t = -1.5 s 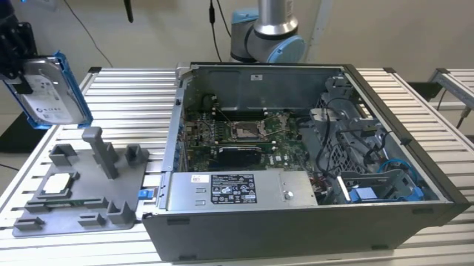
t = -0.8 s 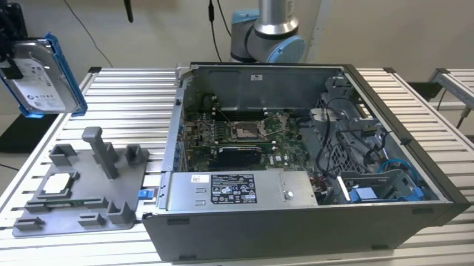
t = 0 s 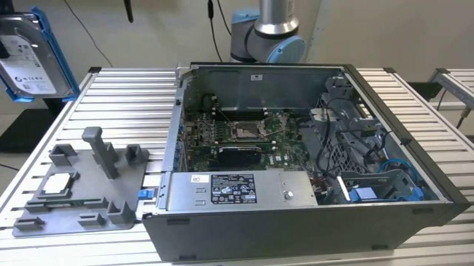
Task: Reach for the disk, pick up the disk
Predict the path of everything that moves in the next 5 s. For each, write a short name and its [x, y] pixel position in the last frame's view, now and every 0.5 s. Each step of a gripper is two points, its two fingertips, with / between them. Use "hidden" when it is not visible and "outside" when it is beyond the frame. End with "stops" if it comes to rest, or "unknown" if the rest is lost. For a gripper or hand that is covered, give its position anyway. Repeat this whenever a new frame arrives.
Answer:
hard disk in blue caddy: [29, 57] [22, 46] [16, 35] [13, 29] [12, 25] [11, 22] [11, 18] [18, 17] [29, 18] [41, 18] [57, 19]
gripper: [10, 57]/[10, 57] [2, 44]/[2, 44] outside outside outside outside outside outside [3, 6]/[3, 6] [18, 7]/[18, 7] [34, 7]/[34, 7]

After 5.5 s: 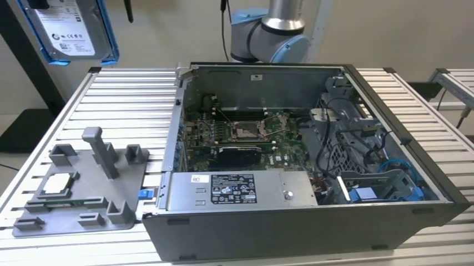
hard disk in blue caddy: [70, 19] [83, 20] [97, 20] [112, 20] [125, 21] [137, 21] [150, 21] [161, 21] [173, 21] [189, 21] [199, 22]
gripper: [48, 7]/[48, 7] [63, 7]/[63, 7] [77, 7]/[77, 7] [90, 8]/[90, 8] [104, 8]/[104, 8] [118, 8]/[118, 8] [131, 8]/[131, 8] [145, 8]/[145, 8] [158, 8]/[158, 8] [171, 9]/[171, 9] [184, 9]/[184, 9]

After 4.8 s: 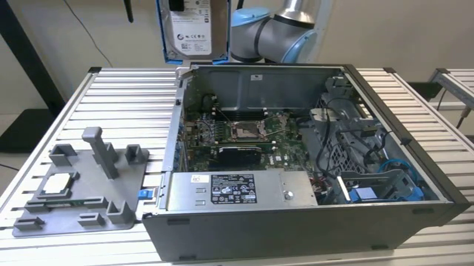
hard disk in blue caddy: [195, 21] [205, 22] [212, 22] [213, 22] [214, 22] [216, 22] [222, 22] [230, 22] [239, 22] [249, 22] [261, 23]
gripper: [179, 9]/[179, 9] [191, 9]/[191, 9] [198, 9]/[198, 9] [199, 9]/[199, 9] [199, 9]/[199, 9] [201, 9]/[201, 9] [207, 9]/[207, 9] [215, 9]/[215, 9] [225, 10]/[225, 10] [236, 10]/[236, 10] [248, 10]/[248, 10]

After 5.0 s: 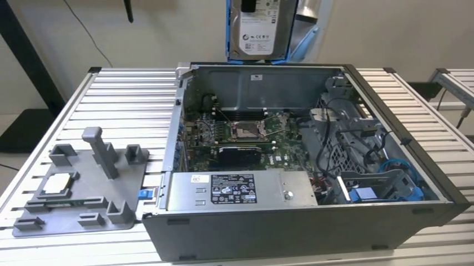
hard disk in blue caddy: [261, 23] [272, 23] [281, 23] [290, 23] [300, 23] [308, 23] [316, 23] [325, 24] [331, 24] [337, 24] [345, 24]
gripper: [248, 10]/[248, 10] [259, 10]/[259, 10] [269, 10]/[269, 10] [278, 10]/[278, 10] [288, 11]/[288, 11] [297, 11]/[297, 11] [305, 11]/[305, 11] [314, 11]/[314, 11] [321, 11]/[321, 11] [327, 11]/[327, 11] [334, 11]/[334, 11]

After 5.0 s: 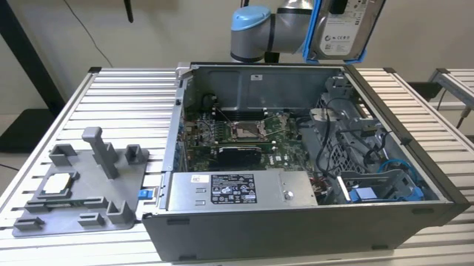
hard disk in blue caddy: [345, 24] [348, 24] [351, 24] [351, 25] [352, 26] stops
gripper: [334, 11]/[334, 11] [340, 12]/[340, 12] [340, 12]/[340, 12] [340, 12]/[340, 12] [341, 12]/[341, 12] [342, 13]/[342, 13] stops

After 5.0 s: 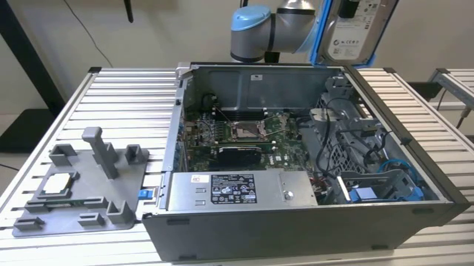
hard disk in blue caddy: [355, 28] [356, 29] [358, 30] [360, 32] [363, 35] [366, 38] [369, 41] [372, 44] [375, 47] [383, 56] [392, 64]
gripper: [344, 15]/[344, 15] [345, 16]/[345, 16] [346, 17]/[346, 17] [348, 19]/[348, 19] [351, 22]/[351, 22] [353, 25]/[353, 25] [356, 28]/[356, 28] [358, 31]/[358, 31] [361, 36]/[361, 36] [366, 47]/[366, 47] [373, 57]/[373, 57]

